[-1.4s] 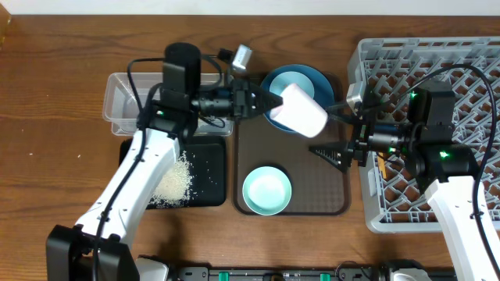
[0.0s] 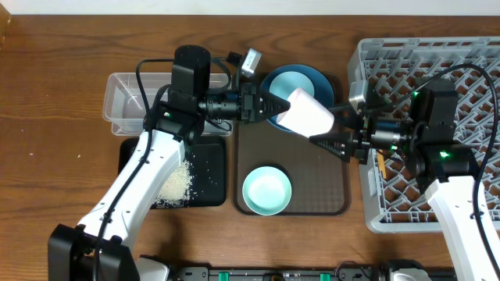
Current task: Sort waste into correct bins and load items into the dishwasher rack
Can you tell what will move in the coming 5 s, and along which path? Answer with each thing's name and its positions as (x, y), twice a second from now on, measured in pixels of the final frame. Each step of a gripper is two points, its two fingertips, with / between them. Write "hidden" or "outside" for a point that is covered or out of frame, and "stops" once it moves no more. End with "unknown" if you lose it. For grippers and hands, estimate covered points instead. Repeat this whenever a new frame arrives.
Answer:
pink cup: (305, 113) (304, 111) (310, 108) (342, 99) (374, 89) (398, 84) (393, 90) (391, 92) (391, 91) (396, 89) (404, 88)
left gripper: (290, 103)/(289, 107) (289, 106)/(288, 110) (286, 108)/(285, 113) (273, 108)/(272, 113) (260, 108)/(259, 112) (249, 108)/(249, 112) stops
right gripper: (309, 140)/(322, 111) (309, 135)/(322, 107) (315, 129)/(329, 102) (341, 116)/(358, 93) (367, 103)/(387, 84) (387, 93)/(409, 78) (381, 97)/(403, 81) (380, 98)/(401, 83) (380, 97)/(401, 82) (386, 96)/(407, 80) (396, 94)/(417, 77)

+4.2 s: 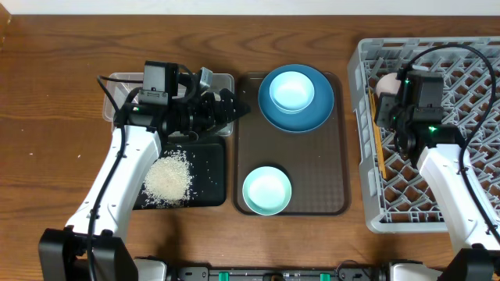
pink cup: (391, 91) (399, 89) (404, 88) (395, 91) (386, 94) (386, 98) hidden (387, 102) stops
left gripper: (250, 108)/(249, 112) (250, 108)/(249, 112) (250, 108)/(249, 112) (250, 108)/(249, 112) (250, 108)/(249, 112) (250, 108)/(249, 112) (250, 108)/(249, 112) (234, 103)/(234, 106) (195, 90)/(195, 94) (159, 85)/(159, 89) (140, 90)/(140, 94)
right gripper: (380, 97)/(401, 81) (390, 95)/(411, 79) (396, 94)/(417, 77) (387, 95)/(408, 80) (377, 96)/(398, 83) (368, 96)/(393, 83) (328, 102)/(348, 92) (287, 123)/(304, 114) (262, 161)/(280, 152) (245, 198)/(261, 186) (242, 219)/(255, 202)

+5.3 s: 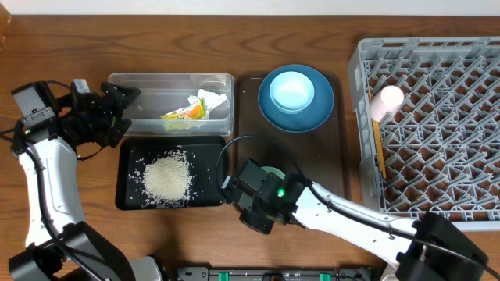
mint green bowl: (266, 190) (266, 190) (266, 190) (266, 190) (266, 190) (265, 182) (263, 173) (261, 165) (322, 94) (394, 55) (413, 54)
right gripper: (243, 216)/(256, 201) (245, 215)/(256, 201) (247, 213)/(256, 202) (249, 211)/(255, 203) (250, 209)/(255, 204) (250, 200)/(255, 194) (250, 190)/(255, 185) (250, 181)/(255, 176) (313, 105)/(318, 100) (390, 64)/(394, 60) (414, 63)/(417, 59)

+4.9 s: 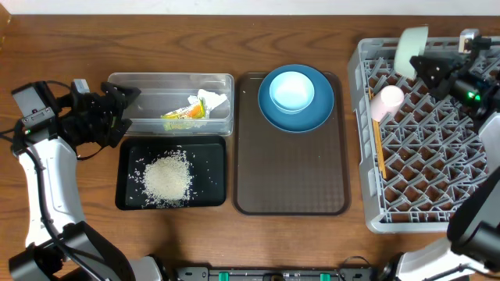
mint green bowl: (411, 52) (421, 60) (431, 68) (441, 76) (441, 76) (441, 76) (441, 76) (438, 77) (430, 82) (428, 83) (429, 88)
right gripper: (410, 60)/(413, 57) (430, 74)/(433, 67) (449, 89)/(452, 76) (469, 103)/(471, 86) (470, 85)/(470, 73) (437, 80)/(441, 59) (431, 78)/(437, 57) (426, 81)/(428, 59) (427, 82)/(429, 60) (408, 84)/(410, 59) (405, 81)/(405, 56)

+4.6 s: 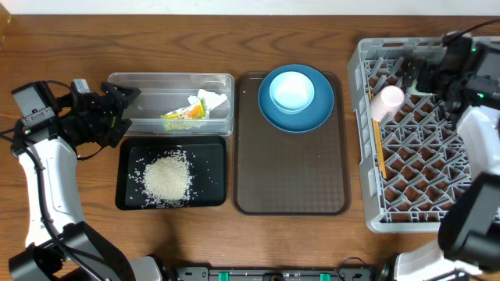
light blue bowl: (291, 92) (291, 92) (291, 92) (291, 92) (291, 92) (291, 92) (291, 92) (285, 99) (280, 112) (277, 133) (278, 132)
dark blue plate: (296, 98) (296, 98) (296, 98) (296, 98) (296, 98) (296, 98) (296, 99) (291, 106) (287, 118) (284, 137) (284, 137)
right gripper: (403, 84)/(405, 59) (406, 80)/(405, 55) (360, 77)/(358, 56) (287, 103)/(297, 91) (275, 116)/(286, 101) (277, 114)/(286, 102) (269, 120)/(280, 107) (270, 132)/(280, 115) (273, 146)/(281, 127) (279, 163)/(284, 145) (272, 157)/(281, 142)

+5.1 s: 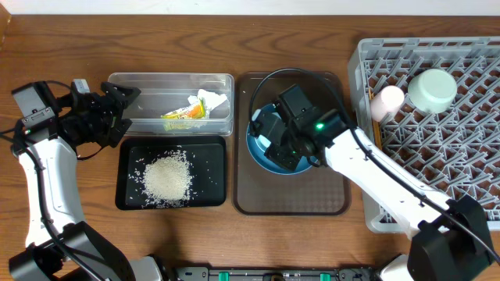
light blue bowl: (278, 131) (278, 131) (278, 131) (278, 131) (281, 124) (323, 105) (351, 115) (372, 133) (391, 141) (400, 152) (403, 168)
right gripper: (271, 155)/(280, 141) (268, 156)/(277, 143) (269, 154)/(276, 144) (269, 152)/(275, 145) (274, 137)/(278, 131) (320, 112)/(323, 107) (354, 116)/(356, 111) (380, 131)/(382, 128) (401, 143)/(404, 139) (420, 145)/(421, 138) (438, 144)/(436, 132)

